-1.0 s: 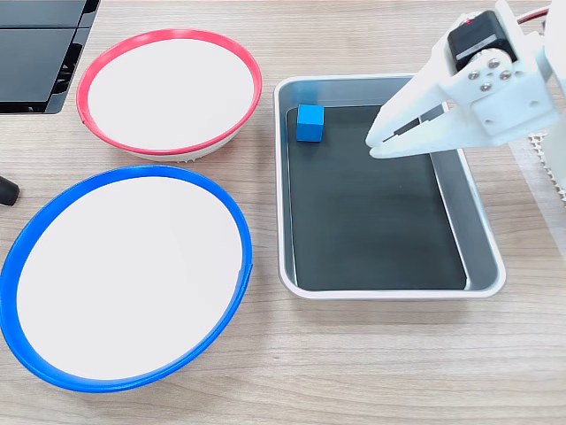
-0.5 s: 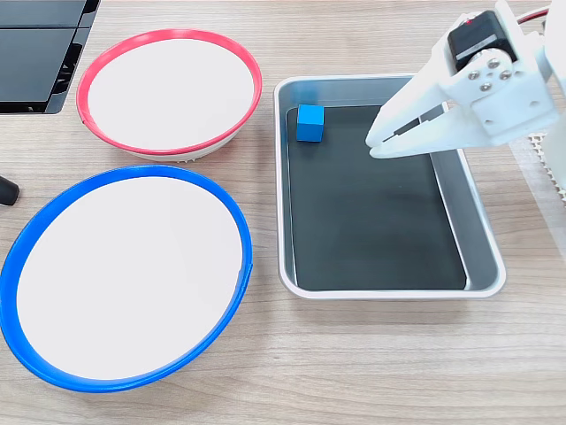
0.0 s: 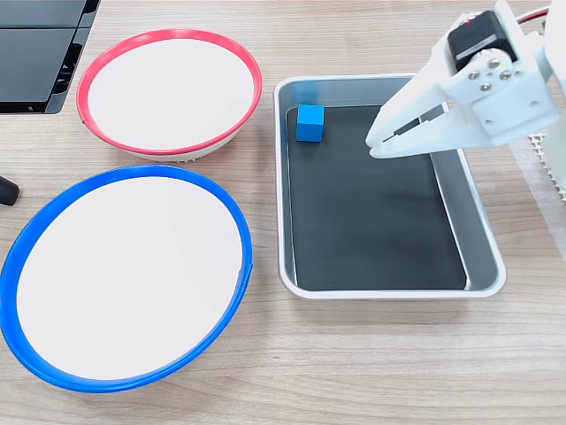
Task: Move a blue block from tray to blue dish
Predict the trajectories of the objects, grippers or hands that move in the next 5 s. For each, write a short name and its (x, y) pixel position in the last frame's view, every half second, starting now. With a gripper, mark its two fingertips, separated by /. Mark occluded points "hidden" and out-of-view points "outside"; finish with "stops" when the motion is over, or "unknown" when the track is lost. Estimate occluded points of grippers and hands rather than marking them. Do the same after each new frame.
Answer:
blue block: (310, 123) (310, 123) (310, 123) (310, 123) (310, 123) (310, 123) (278, 99) (186, 221) (138, 248) (132, 260) (178, 181)
white robot gripper: (371, 154)/(368, 143) (388, 57)/(384, 48) (346, 57)/(348, 40) (323, 119)/(317, 77) (314, 126)/(311, 81) (310, 143)/(310, 108) (272, 120)/(285, 84) (174, 242)/(188, 208) (124, 266)/(141, 235) (122, 273)/(139, 242) (169, 180)/(193, 163)

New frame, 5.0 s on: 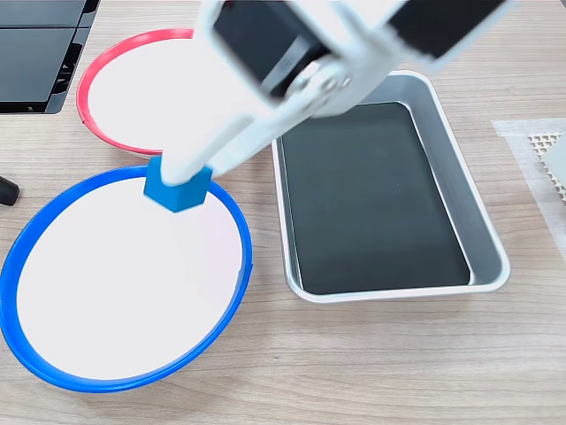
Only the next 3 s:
blue block: (178, 181) (154, 232) (141, 273) stops
white robot gripper: (169, 180)/(193, 163) (146, 239)/(163, 215) (123, 233)/(147, 198) (213, 209)/(226, 183) (302, 185)/(306, 167) (374, 166)/(370, 154) (374, 166)/(370, 154)

